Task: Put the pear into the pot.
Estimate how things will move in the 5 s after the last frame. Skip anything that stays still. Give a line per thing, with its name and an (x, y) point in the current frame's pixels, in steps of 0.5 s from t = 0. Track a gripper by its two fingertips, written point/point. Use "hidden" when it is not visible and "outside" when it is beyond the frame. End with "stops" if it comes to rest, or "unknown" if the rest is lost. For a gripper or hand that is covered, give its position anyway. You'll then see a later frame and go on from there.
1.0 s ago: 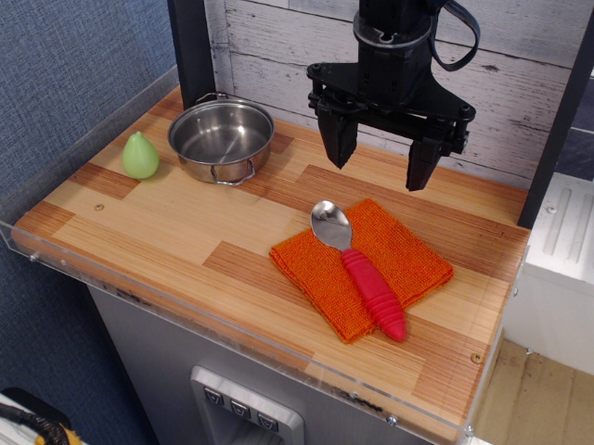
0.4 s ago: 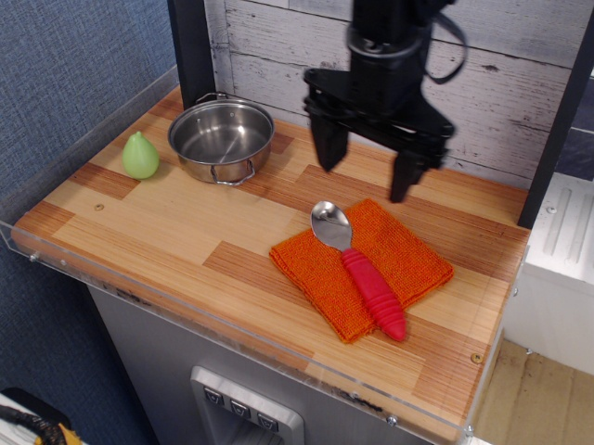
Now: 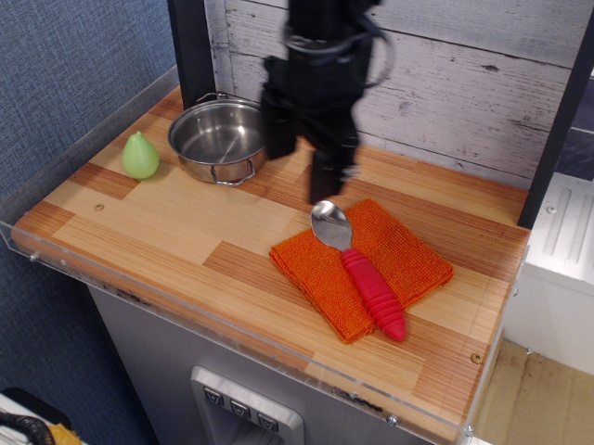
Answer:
green pear: (140, 157) (140, 157) (140, 157) (140, 157) (140, 157) (140, 157) (143, 153) (140, 146) (137, 113) (197, 113) (222, 123)
black robot gripper: (276, 158)/(318, 203) (186, 117)/(210, 154) (131, 96)/(153, 134) (113, 109)/(133, 143) (119, 130)/(137, 161) (120, 144)/(137, 174) (128, 157)/(138, 179) (123, 150)/(133, 172) (118, 118)/(131, 139) (178, 116)/(193, 137) (208, 124)/(225, 146)

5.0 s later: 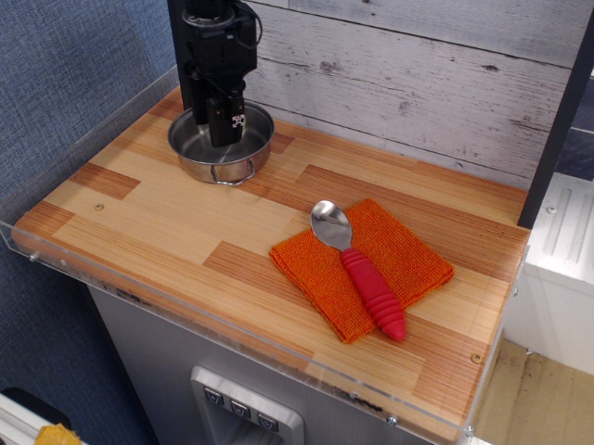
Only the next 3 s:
green pear: (222, 123) (226, 134) stops
black robot gripper: (208, 124)/(225, 146) (211, 134)/(228, 155) (210, 133)/(228, 154) (195, 126)/(221, 153) (190, 106)/(219, 133) (206, 109)/(240, 140) (227, 154)/(278, 184)

